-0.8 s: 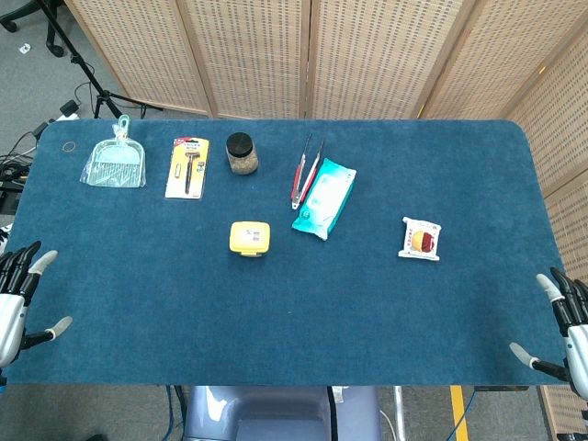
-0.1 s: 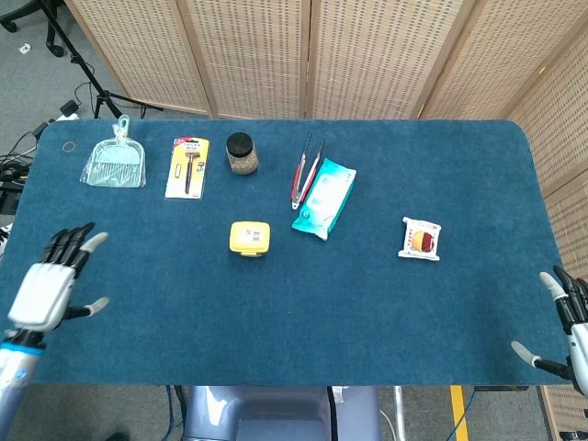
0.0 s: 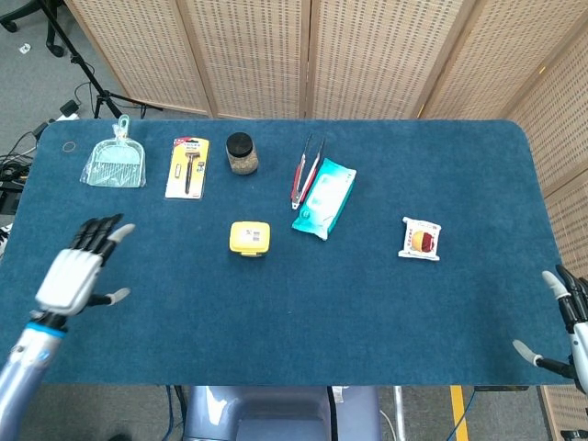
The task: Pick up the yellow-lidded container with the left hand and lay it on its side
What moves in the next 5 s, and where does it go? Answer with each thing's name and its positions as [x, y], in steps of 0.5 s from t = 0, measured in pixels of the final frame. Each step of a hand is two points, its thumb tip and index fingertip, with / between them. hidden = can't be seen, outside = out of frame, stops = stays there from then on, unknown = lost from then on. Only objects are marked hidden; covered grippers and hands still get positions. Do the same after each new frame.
green container with yellow lid: [250, 239] [250, 239] [250, 239] [250, 239] [248, 238] [191, 233] [148, 250] [122, 267] stops
left robot hand: [129, 290]/[134, 226] [200, 274]/[218, 217] [227, 264]/[246, 208] [245, 260]/[260, 207] [258, 255]/[254, 218] [202, 251]/[198, 213] [153, 268]/[153, 230] [120, 286]/[130, 237] [114, 290]/[127, 233] [121, 289]/[131, 242] [135, 287]/[139, 251]
right robot hand: [514, 341]/[543, 272] [525, 335]/[560, 266] [533, 331]/[570, 262] [534, 329]/[573, 260] [535, 328]/[574, 260] [525, 333]/[560, 265] stops

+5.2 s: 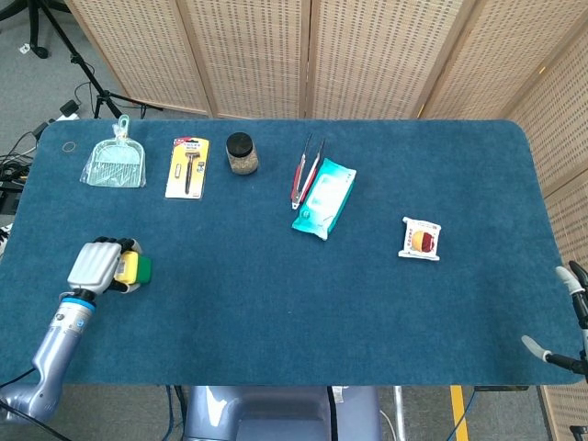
green container with yellow lid: [130, 268] [152, 264] [151, 274] [147, 276] [146, 277] [146, 277] [143, 277] [163, 268] [169, 262] [172, 271] [161, 271]
left robot hand: [140, 285]/[141, 251] [163, 282]/[156, 248] [161, 291]/[157, 257] [143, 301]/[153, 243] [139, 301]/[152, 240] [149, 297]/[162, 238] [151, 293]/[158, 255] [173, 282]/[173, 250] [182, 275]/[172, 242] [184, 283]/[173, 251] [161, 284]/[158, 238]
right robot hand: [523, 337]/[557, 267] [521, 337]/[554, 268] [522, 336]/[556, 267] [524, 337]/[558, 267] [525, 334]/[559, 265] [527, 332]/[563, 262] [535, 329]/[575, 261] [534, 330]/[575, 261] [530, 331]/[568, 263] [528, 331]/[564, 263] [526, 331]/[562, 263]

